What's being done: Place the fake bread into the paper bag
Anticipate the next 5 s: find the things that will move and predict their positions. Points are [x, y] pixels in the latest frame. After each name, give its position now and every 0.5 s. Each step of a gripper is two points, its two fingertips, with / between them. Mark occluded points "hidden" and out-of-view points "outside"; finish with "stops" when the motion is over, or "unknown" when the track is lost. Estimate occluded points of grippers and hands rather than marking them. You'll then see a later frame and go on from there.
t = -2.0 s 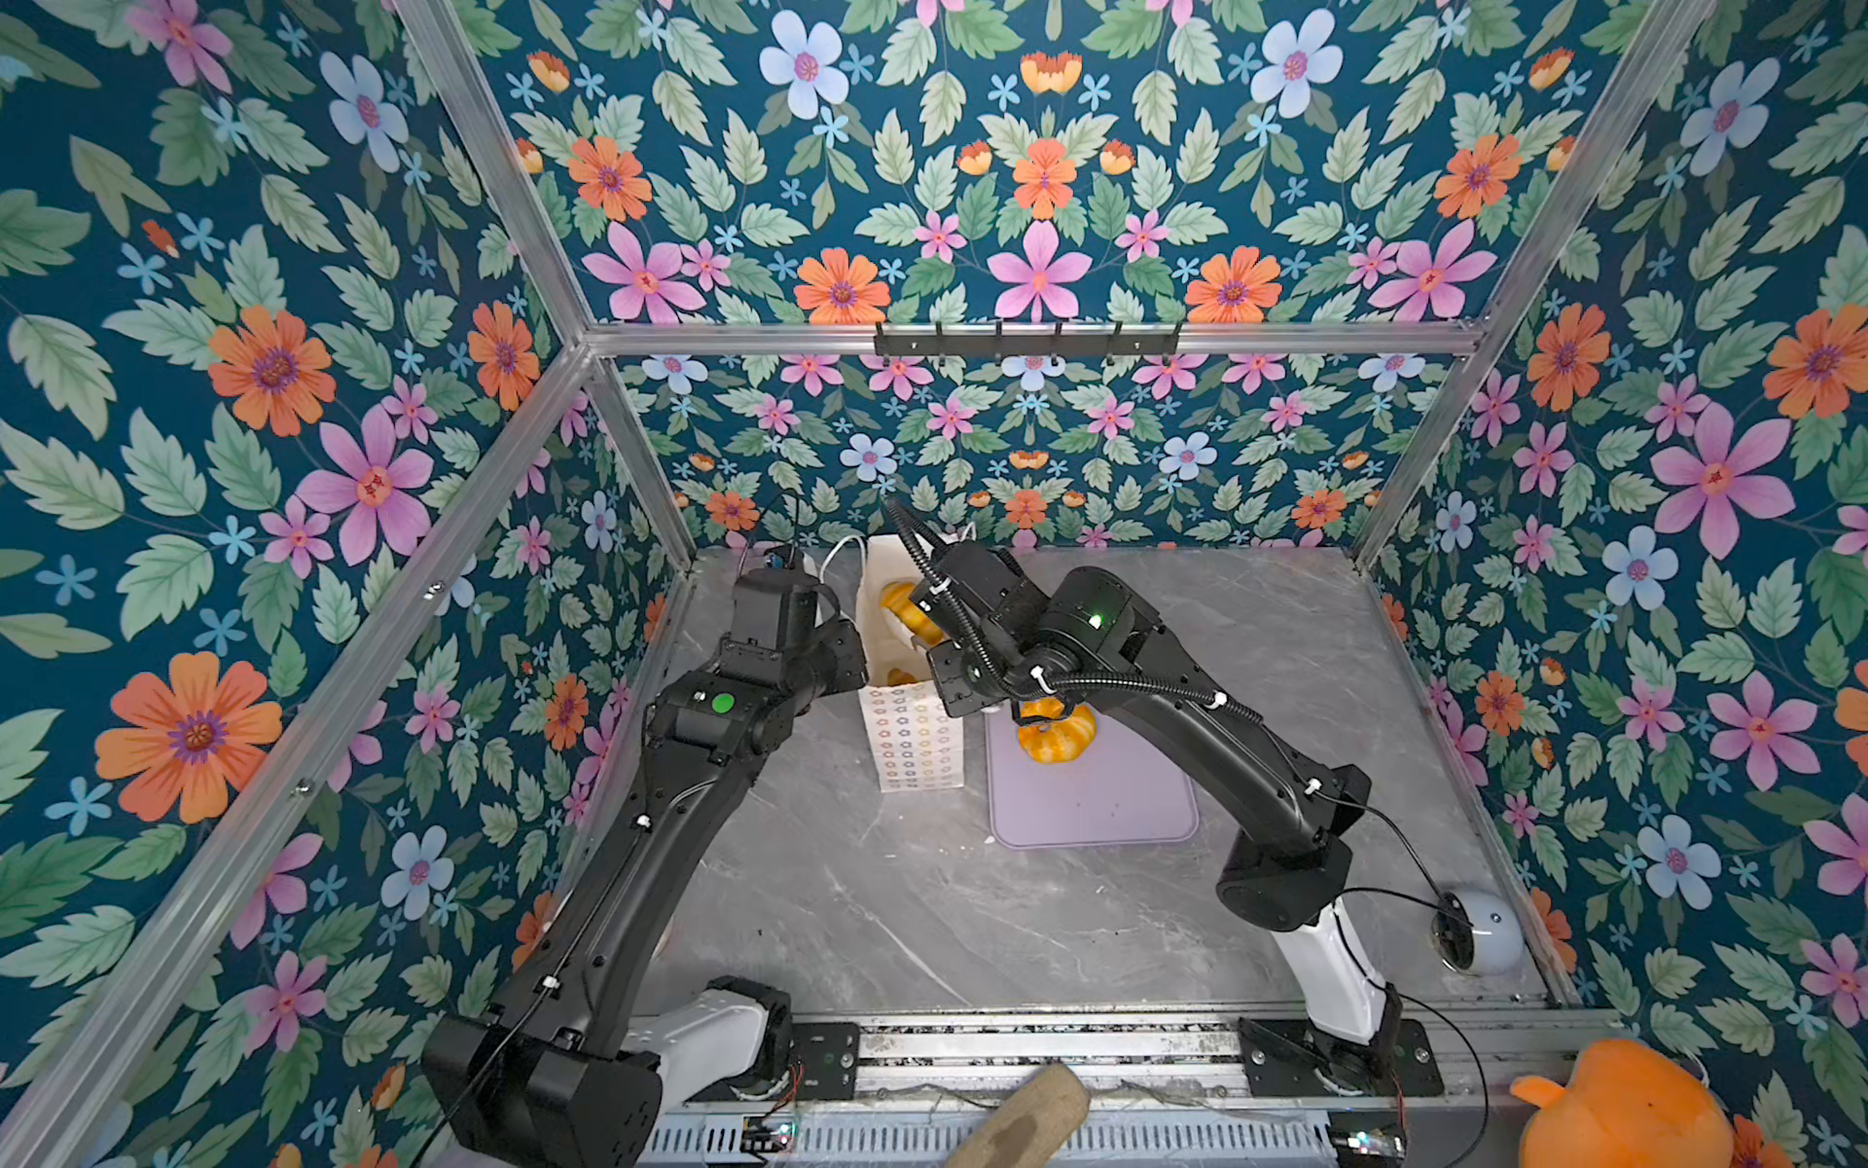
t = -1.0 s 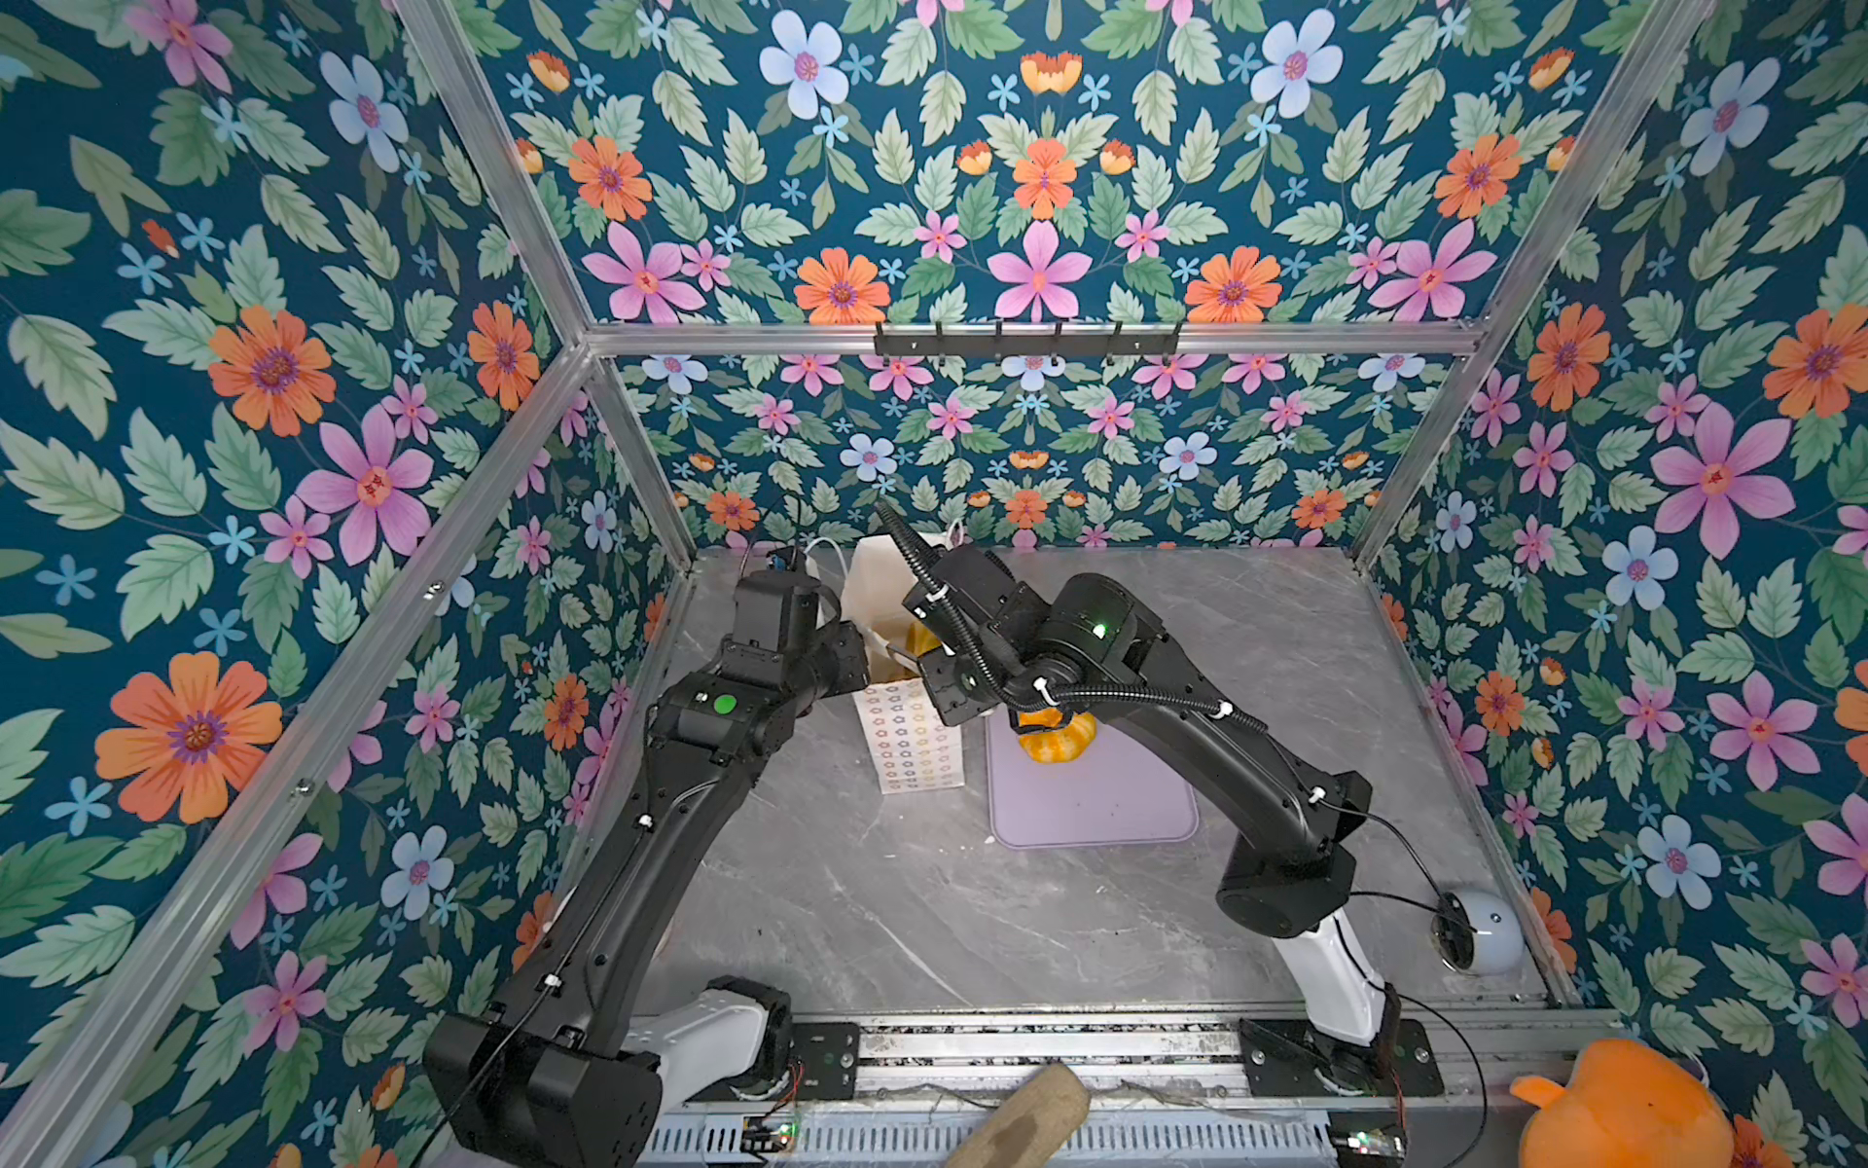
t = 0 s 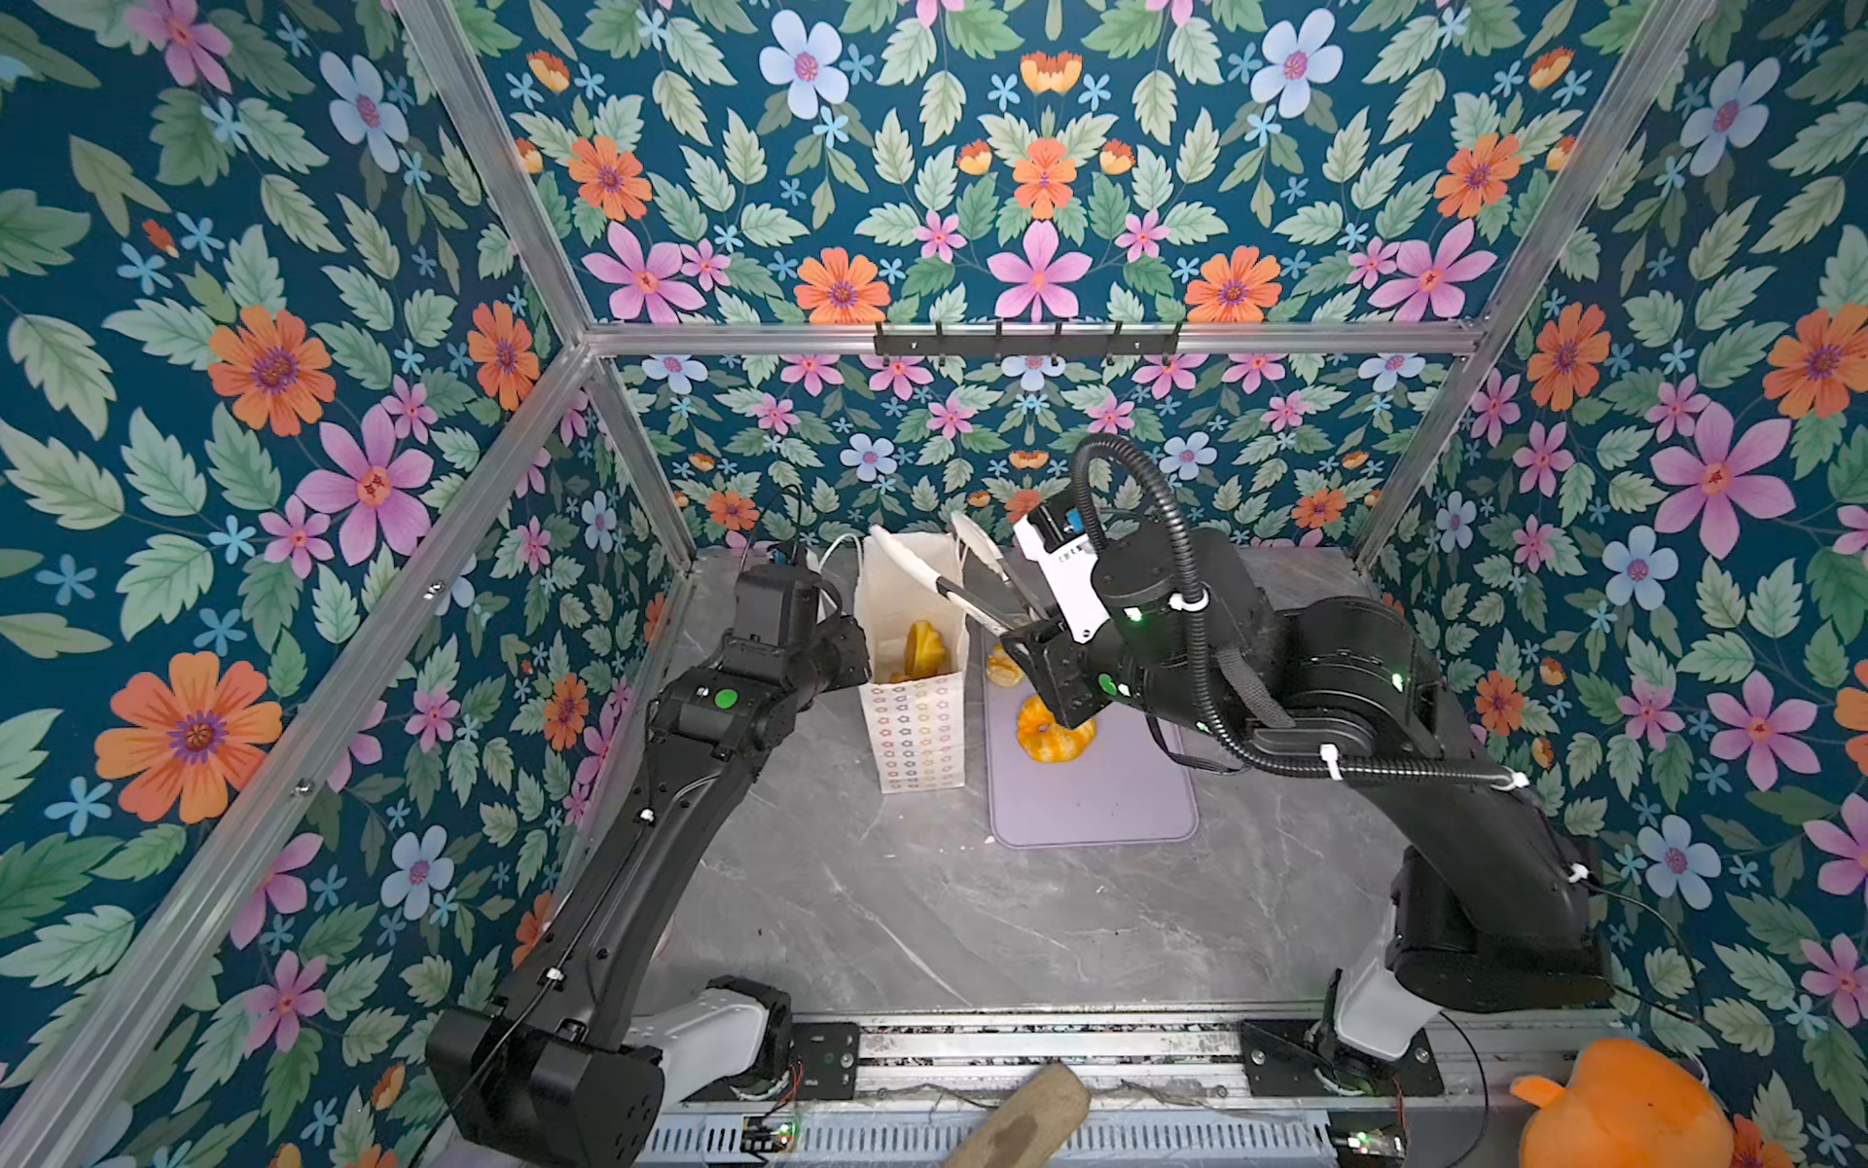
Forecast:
metal tongs with white tips: [978, 590] [1127, 549] [1130, 602] [1070, 627] [1035, 637] [1024, 641] [1022, 646] [1025, 649] [1038, 653] [1057, 657] [1054, 656]
robot's right gripper: [1006, 639]/[1041, 618] [1141, 600]/[1180, 588] [1124, 625]/[1160, 623] [1059, 652]/[1090, 654] [1029, 659]/[1060, 662] [1018, 665]/[1048, 668] [1012, 666]/[1042, 668] [1009, 670]/[1039, 671] [1020, 675]/[1047, 675] [1046, 681]/[1075, 680] [1039, 681]/[1068, 679]

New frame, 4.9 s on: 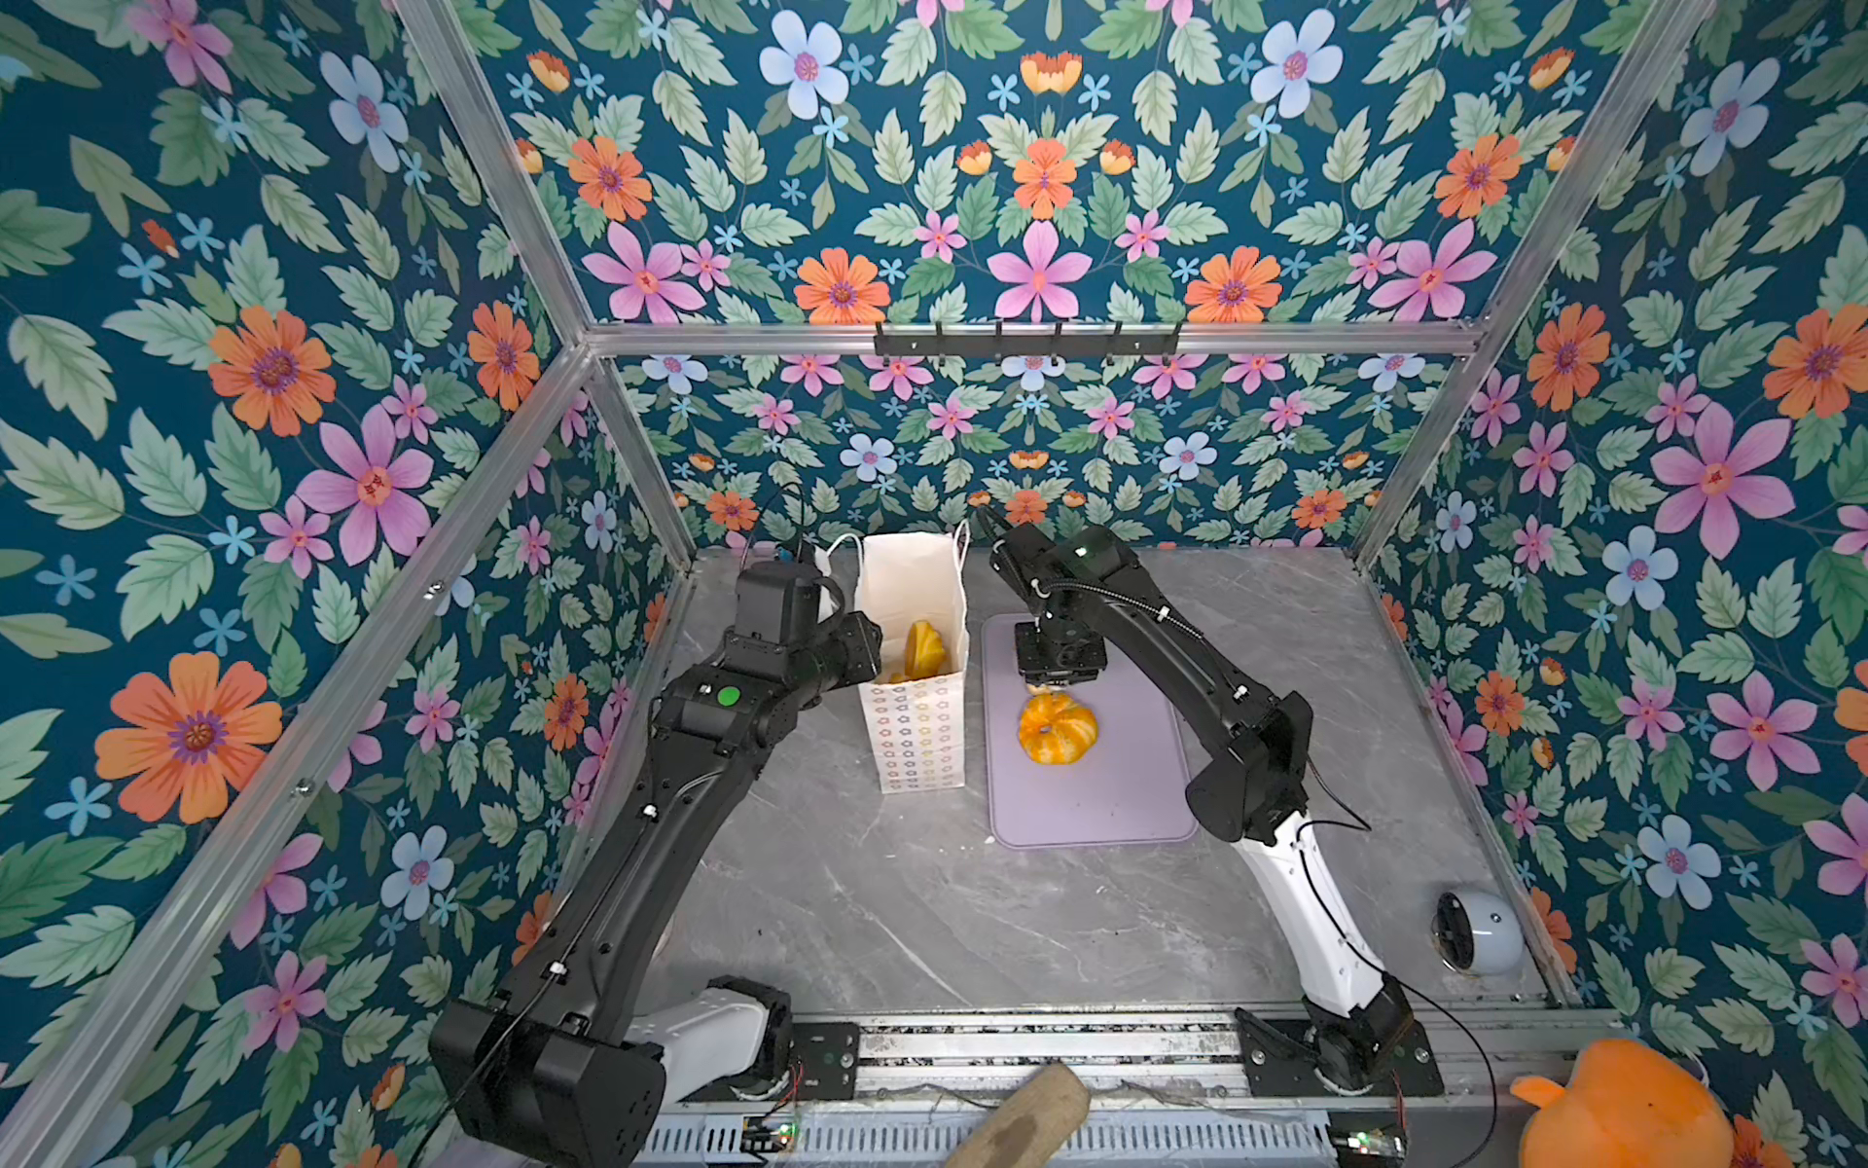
striped twisted bread roll: [1048, 660] [1051, 657] [1054, 603] [1042, 555] [991, 522] [926, 527] [903, 557] [916, 583] [912, 601] [907, 613] [901, 615]
metal tongs with white tips: [1054, 657] [1057, 654] [1076, 616] [1081, 586] [1049, 573] [991, 584] [958, 607] [959, 624] [949, 637] [942, 646] [936, 647]
robot's right gripper: [1040, 681]/[1068, 679] [1050, 679]/[1065, 678] [1072, 635]/[1090, 634] [1091, 610]/[1110, 610] [1064, 598]/[1083, 597] [1001, 606]/[1019, 603] [961, 629]/[979, 626] [965, 648]/[984, 645] [954, 663]/[973, 660] [947, 667]/[966, 664] [938, 667]/[958, 664]

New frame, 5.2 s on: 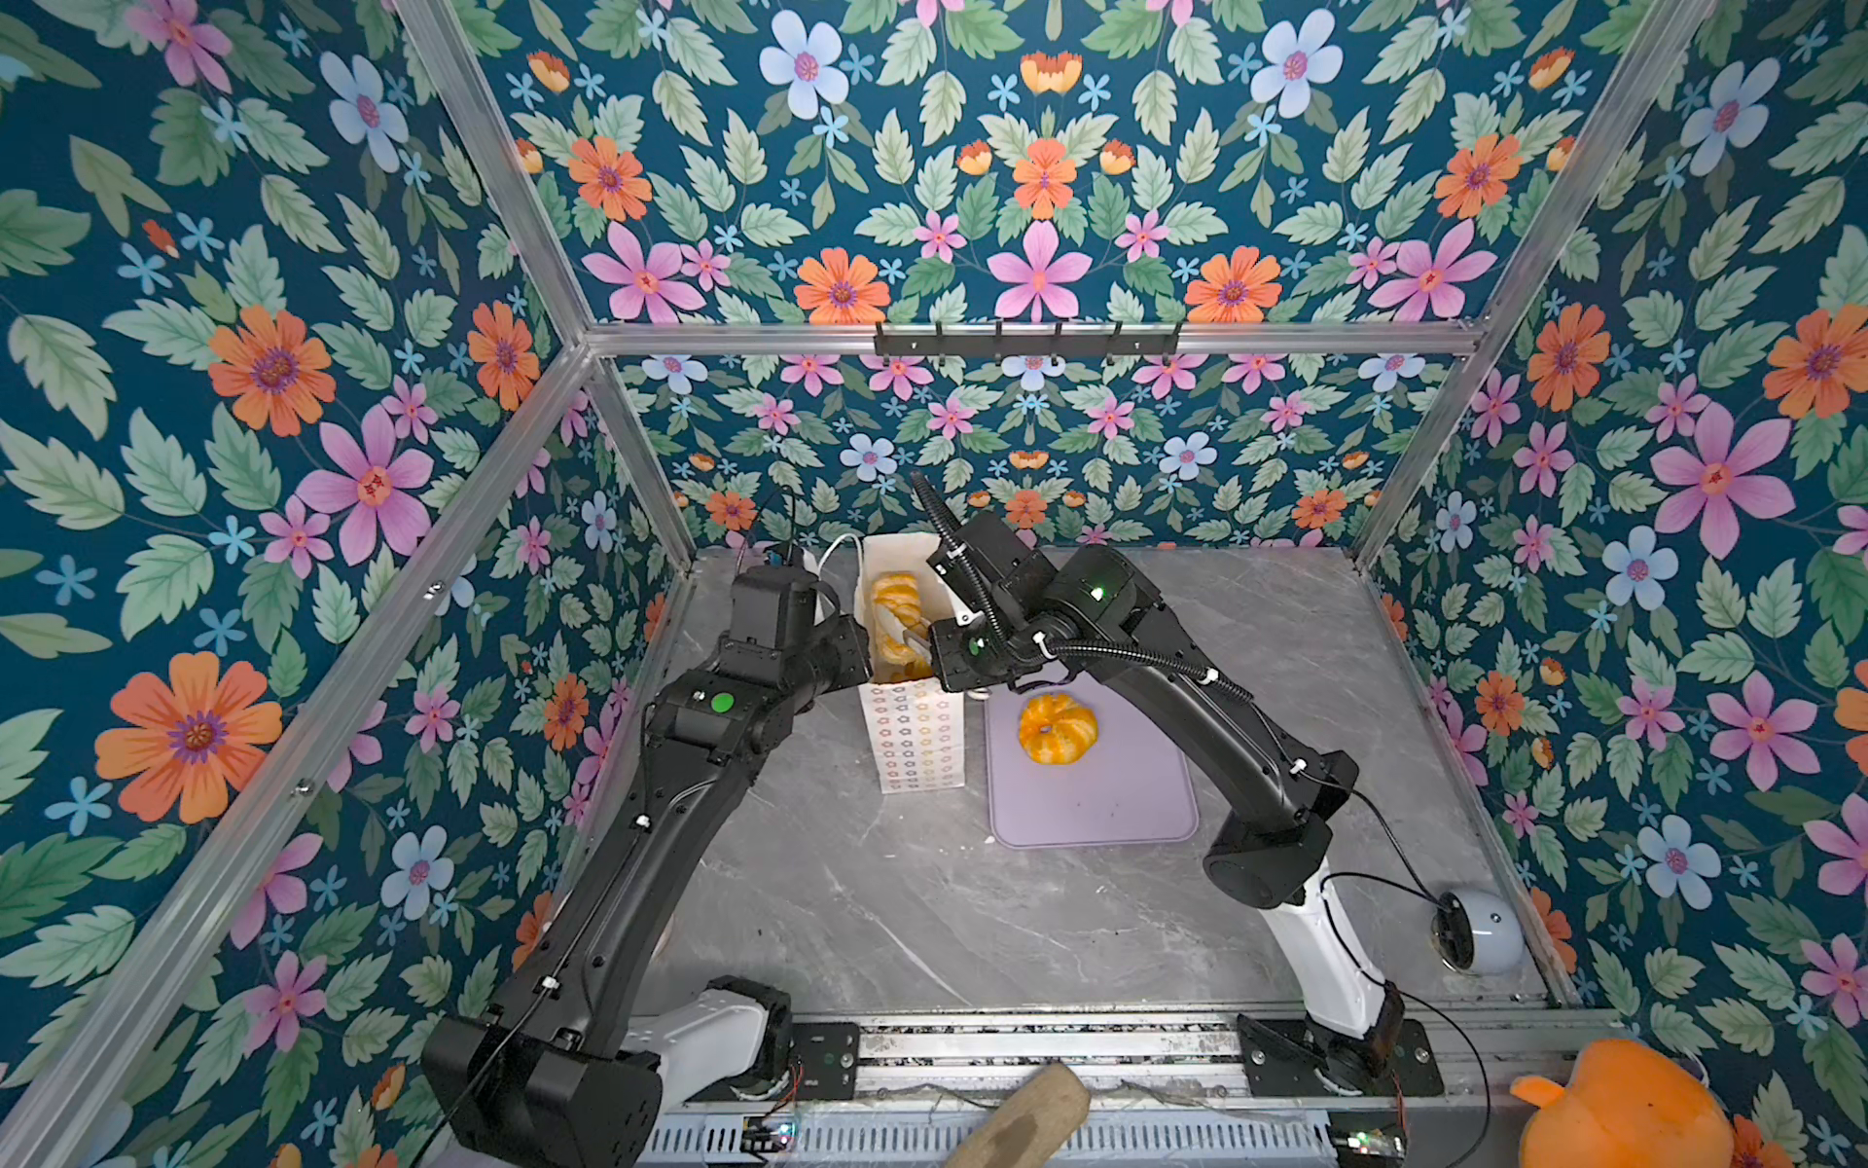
striped twisted bread roll: [899, 616] [893, 613] [890, 616] [918, 655] stops
metal tongs with white tips: [934, 648] [934, 639] [934, 642] [950, 636] [987, 617] [1137, 652] [1142, 739] [1112, 754] [1099, 754] [1091, 747] [1085, 745]
robot's right gripper: [937, 668]/[958, 663] [939, 661]/[962, 656] [939, 663]/[966, 656] [950, 655]/[977, 648] [1003, 643]/[1030, 634] [1153, 687]/[1182, 680] [1150, 770]/[1177, 768] [1117, 787]/[1146, 786] [1111, 790]/[1149, 775] [1104, 778]/[1139, 758] [1096, 777]/[1129, 756]

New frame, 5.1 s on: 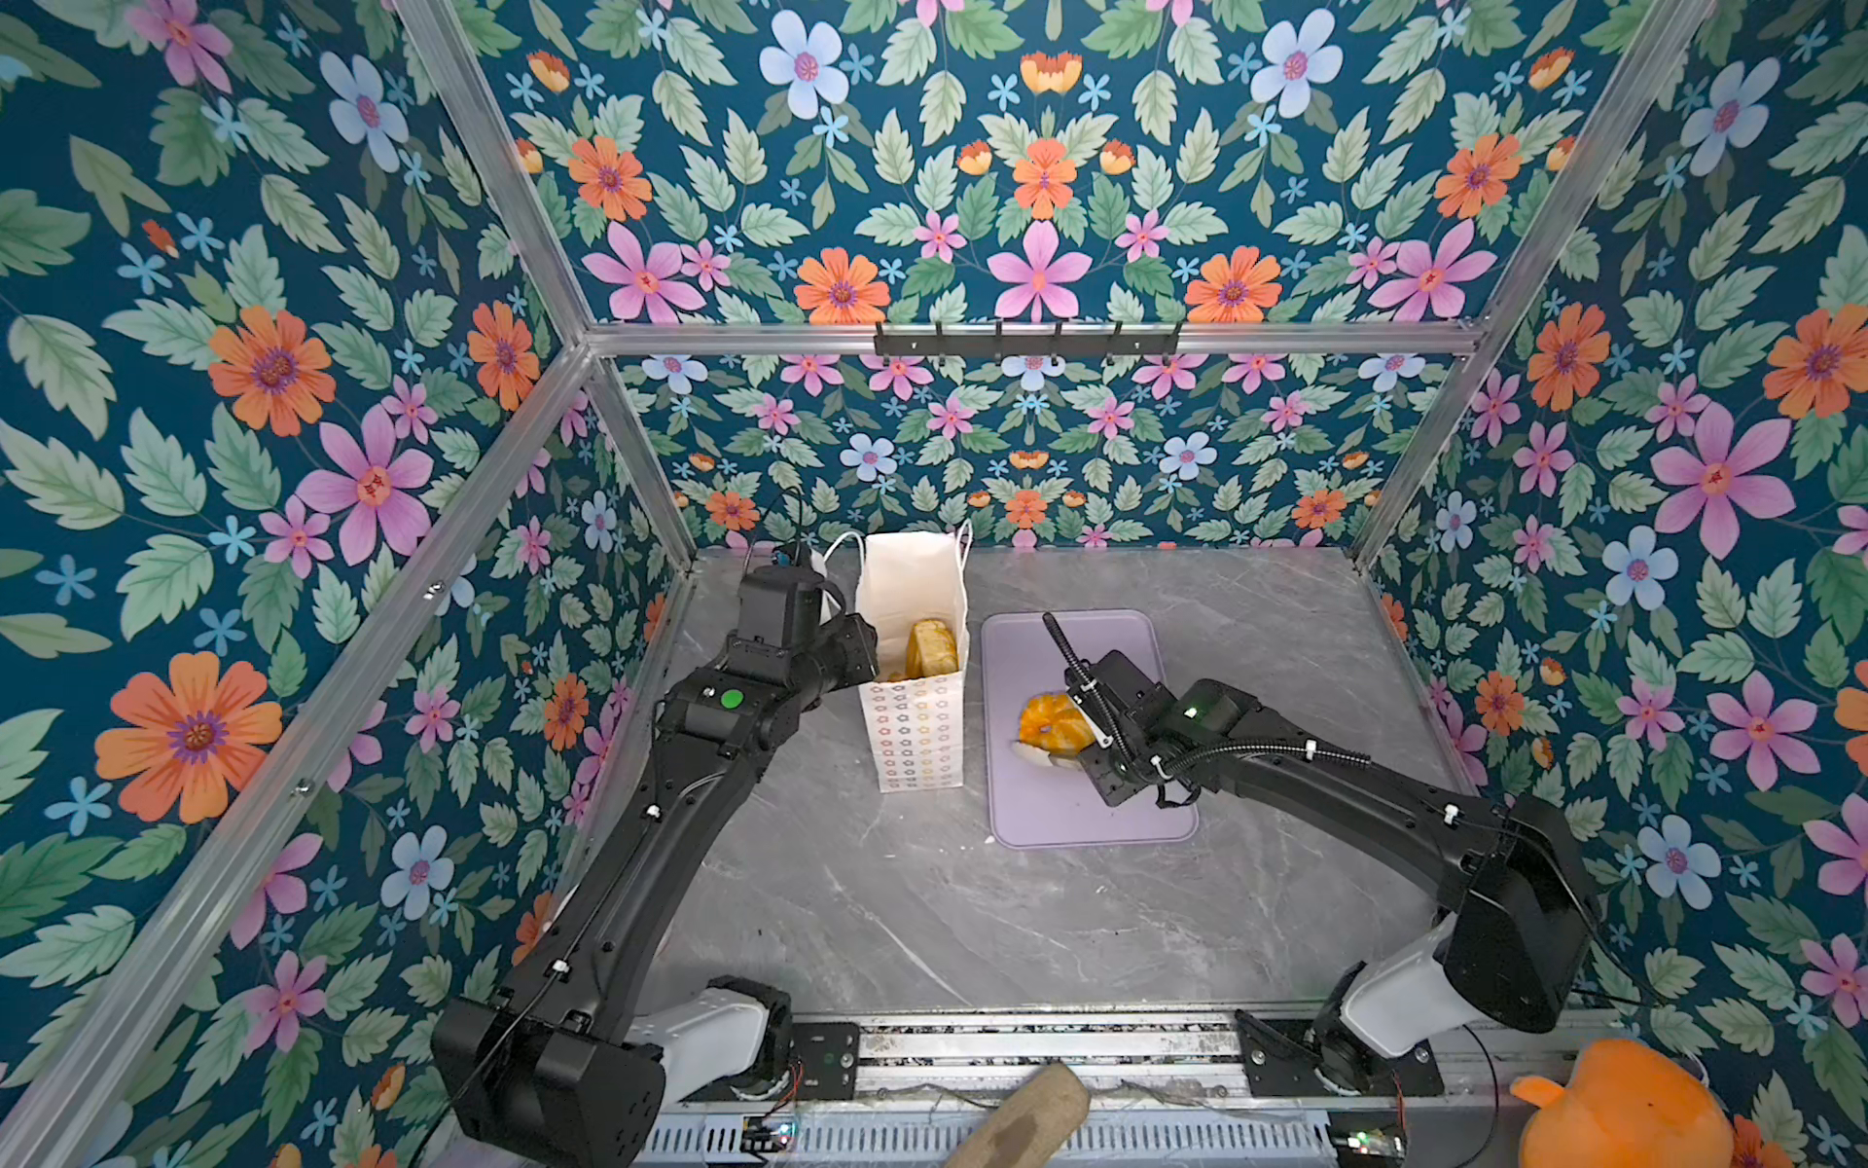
round orange pumpkin-shaped bun: [1057, 727] [1060, 721] [1060, 718] [1067, 690] [1089, 623] [1041, 586] [974, 560] [925, 548] [898, 549] [906, 569] [916, 590]
metal tongs with white tips: [1083, 745] [1083, 745] [1083, 742] [1098, 725] [1131, 672] [1100, 644] [1052, 623] [1000, 609] [963, 604] [963, 619] [963, 634]
robot's right gripper: [1096, 775]/[1127, 755] [1096, 773]/[1125, 755] [1097, 770]/[1121, 755] [1109, 753]/[1133, 740] [1147, 702]/[1175, 690] [1168, 667]/[1197, 657] [1097, 654]/[1121, 642] [1031, 638]/[1055, 629] [991, 635]/[1016, 629] [984, 641]/[1009, 637] [976, 660]/[1002, 656]

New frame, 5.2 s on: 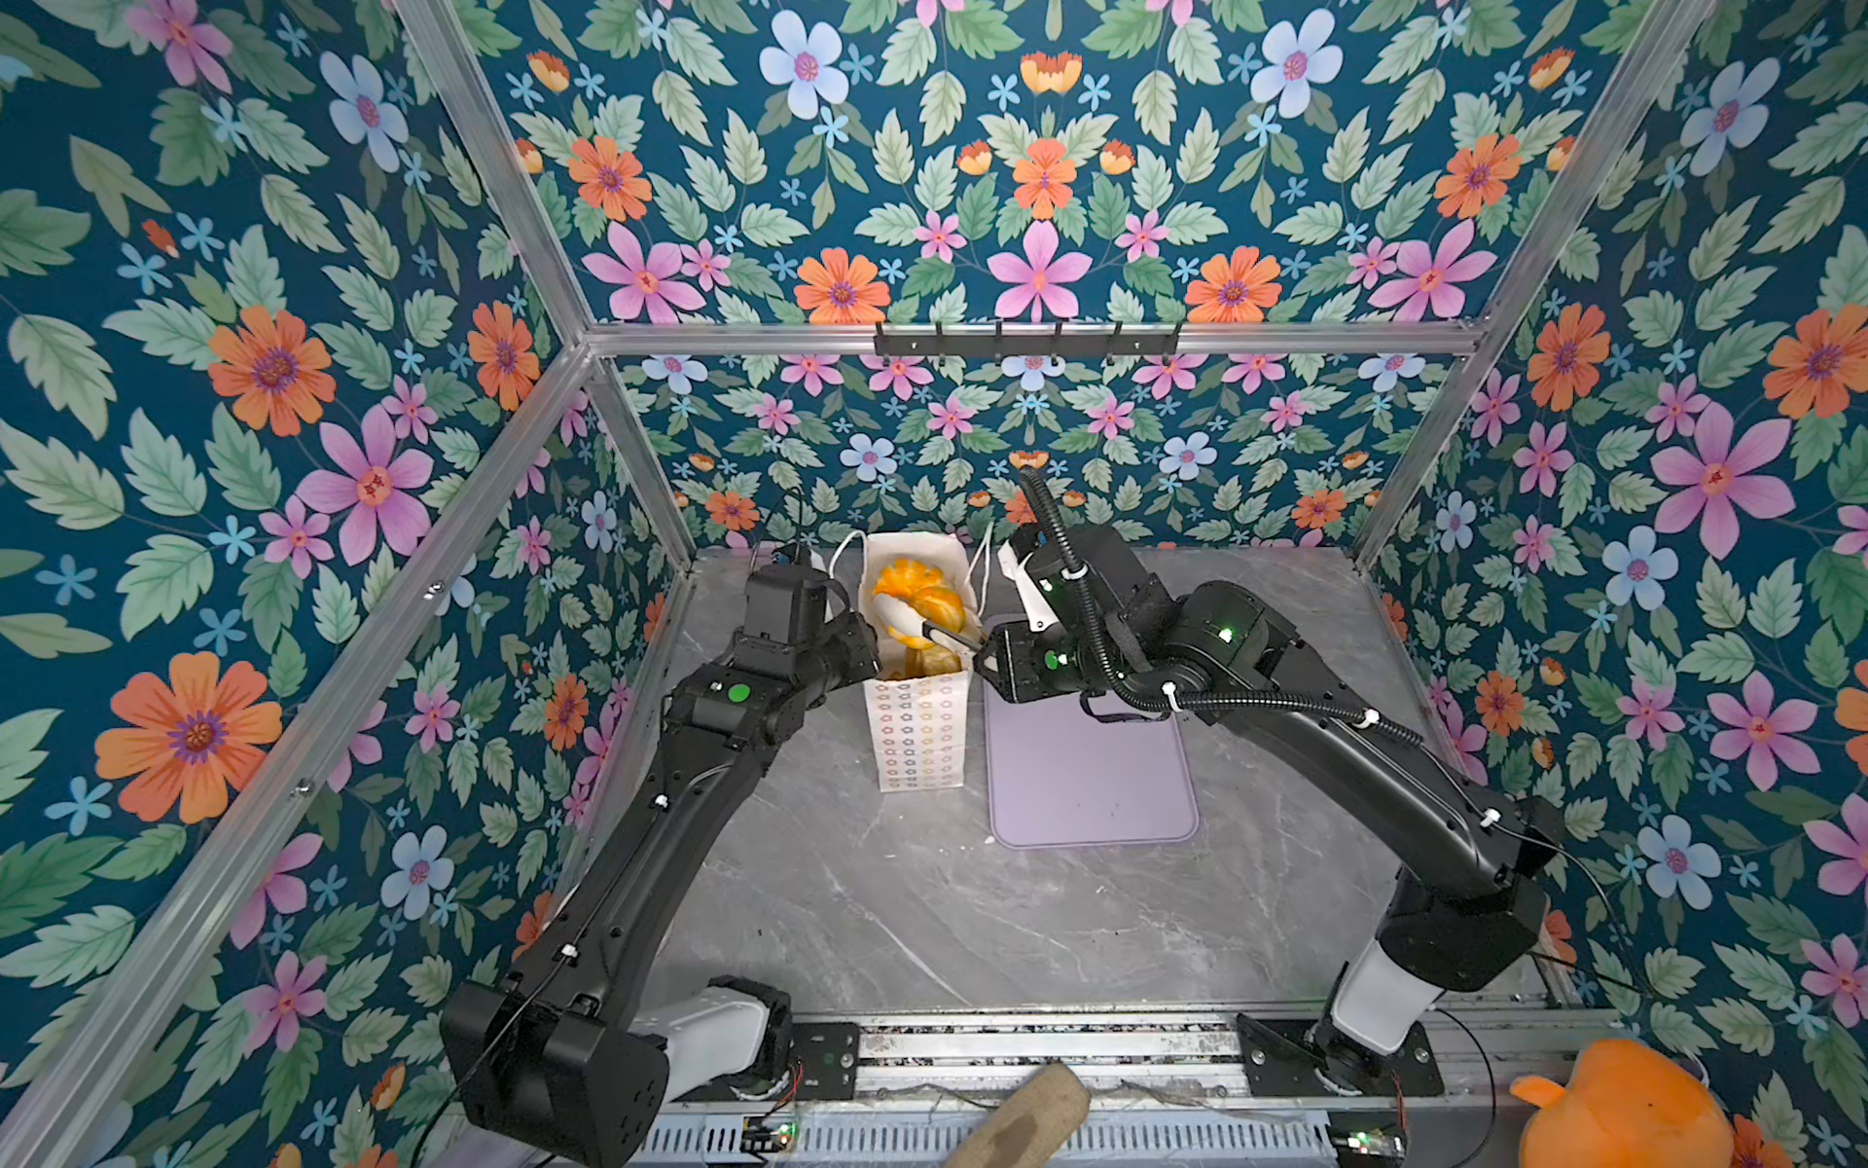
round orange pumpkin-shaped bun: [919, 599] [922, 606] [920, 614] [922, 639] [930, 649] stops
metal tongs with white tips: [963, 639] [959, 642] [950, 645] [949, 645] [951, 636] [963, 617] [1041, 602] [1174, 617] [1210, 640] [1220, 662] [1230, 685]
robot's left gripper: [854, 638]/[878, 630] [856, 637]/[879, 629] [855, 635]/[878, 627] [855, 639]/[877, 631] [854, 639]/[877, 631] [853, 635]/[876, 627] [837, 608]/[864, 600] [777, 589]/[815, 579] [782, 588]/[819, 578] [742, 617]/[781, 604] [690, 668]/[743, 642]
robot's right gripper: [979, 662]/[1006, 658] [975, 665]/[1002, 660] [966, 668]/[996, 662] [965, 669]/[1001, 661] [963, 653]/[1000, 645] [982, 634]/[1016, 623] [1065, 628]/[1099, 612] [1190, 640]/[1228, 631] [1240, 697]/[1278, 695] stops

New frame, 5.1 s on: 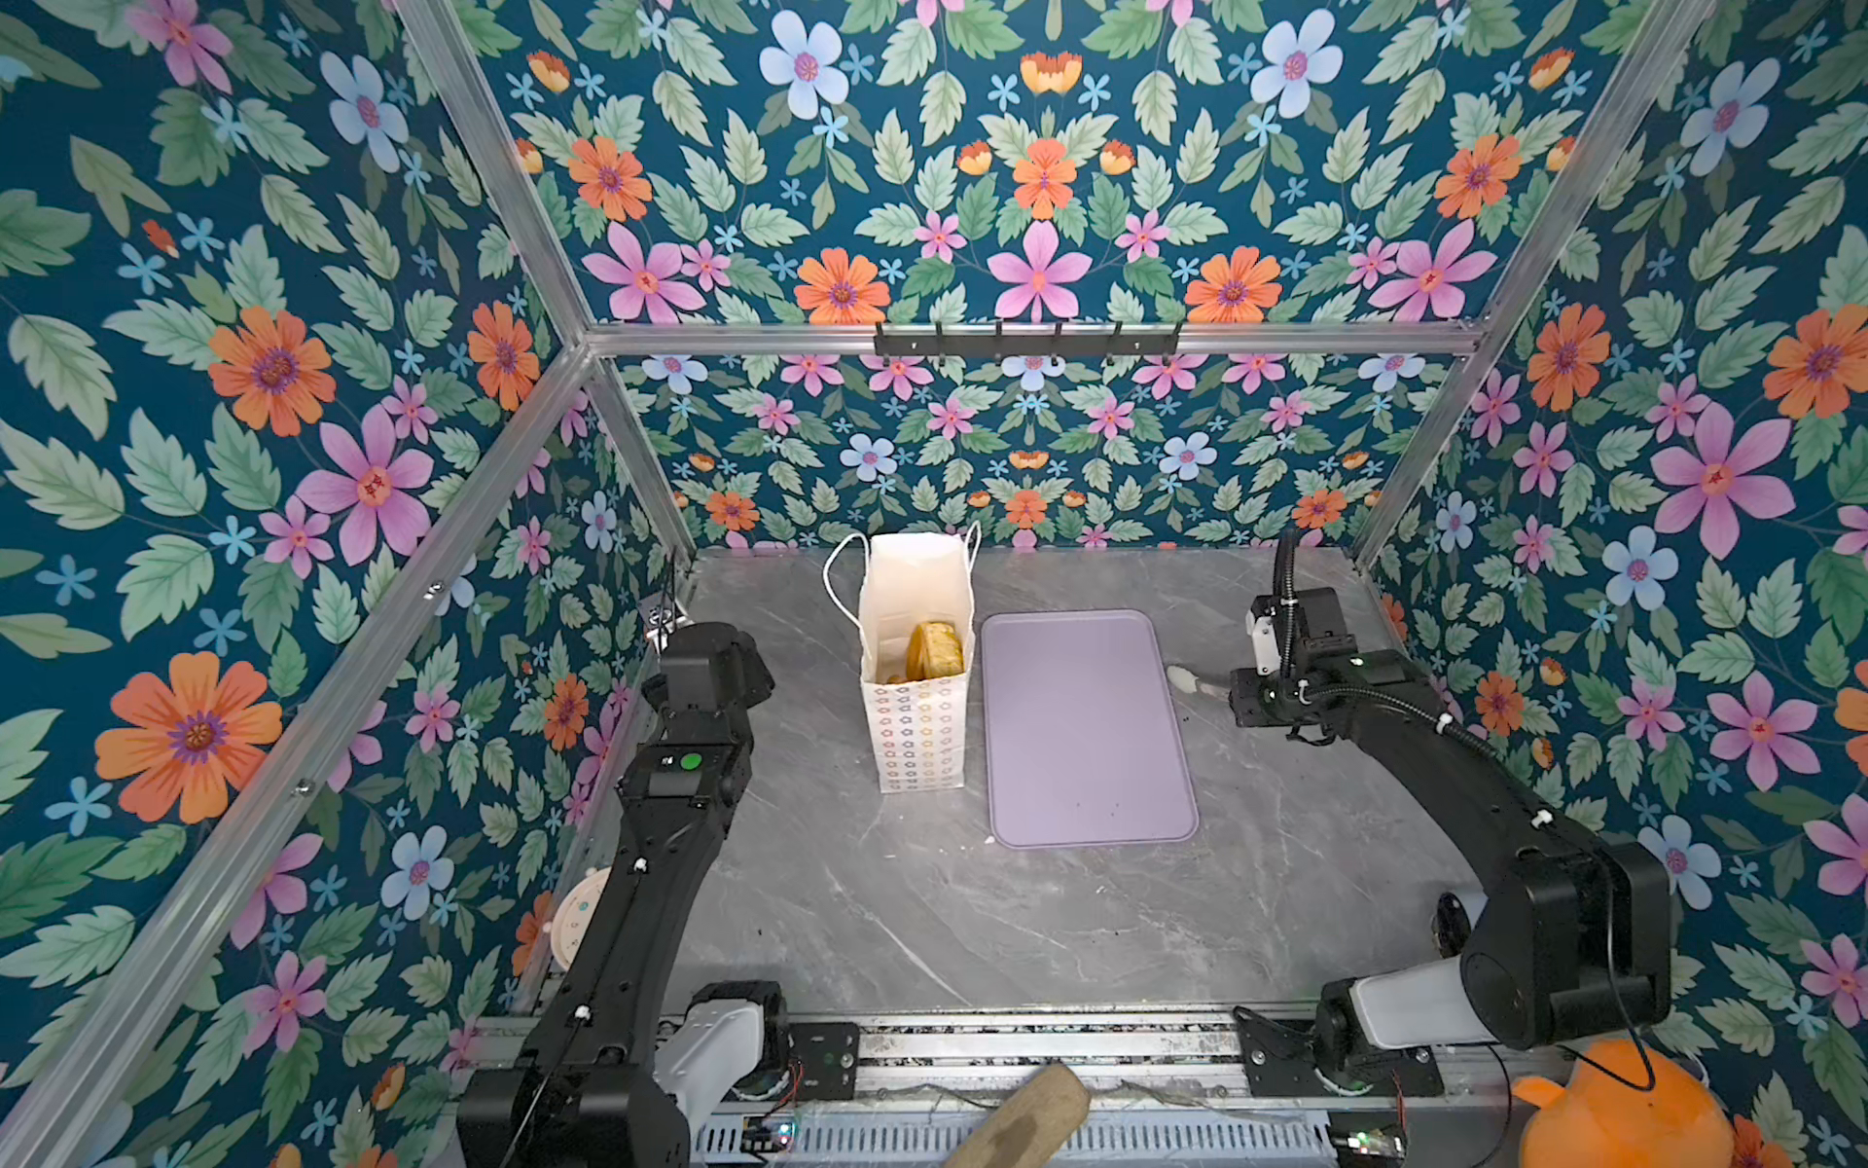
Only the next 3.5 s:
robot's left gripper: [684, 667]/[738, 640] [682, 670]/[736, 642] [689, 677]/[741, 649] [710, 691]/[760, 663] [712, 691]/[765, 661] [702, 727]/[764, 692] [698, 743]/[761, 710] [709, 734]/[777, 711]
robot's right gripper: [1233, 703]/[1267, 701] [1228, 726]/[1262, 724] [1220, 752]/[1253, 752] [1226, 743]/[1263, 744] [1229, 706]/[1269, 710] [1249, 687]/[1311, 701] [1303, 710]/[1371, 737] [1284, 733]/[1355, 757]

